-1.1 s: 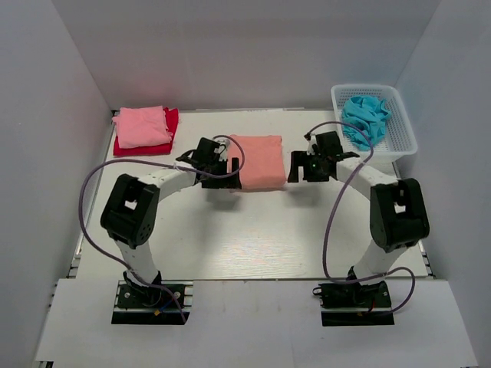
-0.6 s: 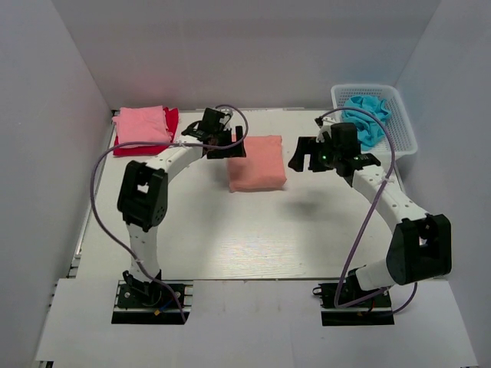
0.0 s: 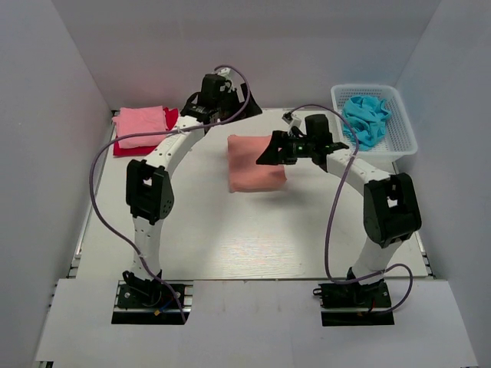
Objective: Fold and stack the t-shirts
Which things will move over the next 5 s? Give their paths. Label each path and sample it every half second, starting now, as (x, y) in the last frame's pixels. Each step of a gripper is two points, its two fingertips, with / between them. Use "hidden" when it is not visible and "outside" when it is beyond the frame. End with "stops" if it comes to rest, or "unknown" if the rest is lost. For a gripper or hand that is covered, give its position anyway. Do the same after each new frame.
folded salmon t-shirt: (257, 163) (257, 163) (258, 163) (259, 163) (260, 163) (260, 162) (261, 162) (262, 162) (254, 161) (202, 126) (173, 118)
robot's left gripper: (240, 118)/(260, 112) (247, 150)/(263, 146) (245, 145)/(261, 142) (240, 126)/(258, 123) (235, 143)/(251, 138) (230, 144)/(246, 138) (228, 163)/(247, 157) (239, 161)/(246, 160) (234, 153)/(234, 153) (198, 113)/(199, 114) (168, 102)/(169, 102)
robot's right gripper: (257, 161)/(269, 161) (255, 174)/(267, 176) (258, 173)/(271, 173) (255, 131)/(269, 134) (261, 132)/(274, 140) (268, 119)/(283, 121) (285, 129)/(305, 129) (300, 135)/(323, 135) (306, 159)/(329, 159) (314, 176)/(337, 178) (313, 171)/(337, 174)

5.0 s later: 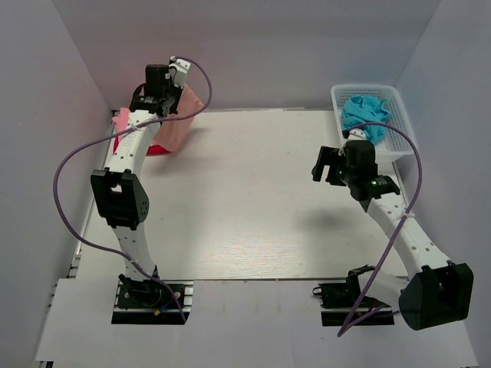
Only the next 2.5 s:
folded salmon t-shirt: (173, 118) (157, 116) (144, 117) (140, 123) stops
robot's left gripper: (170, 102)/(171, 102) (144, 102)/(145, 102) (123, 105)/(124, 104) (108, 107)/(130, 103) (124, 121)/(147, 114) (151, 196)/(174, 186)
robot's right gripper: (314, 170)/(337, 173) (308, 166)/(331, 170) (300, 161)/(321, 166) (296, 159)/(317, 164) (302, 162)/(323, 166) (306, 197)/(327, 201)

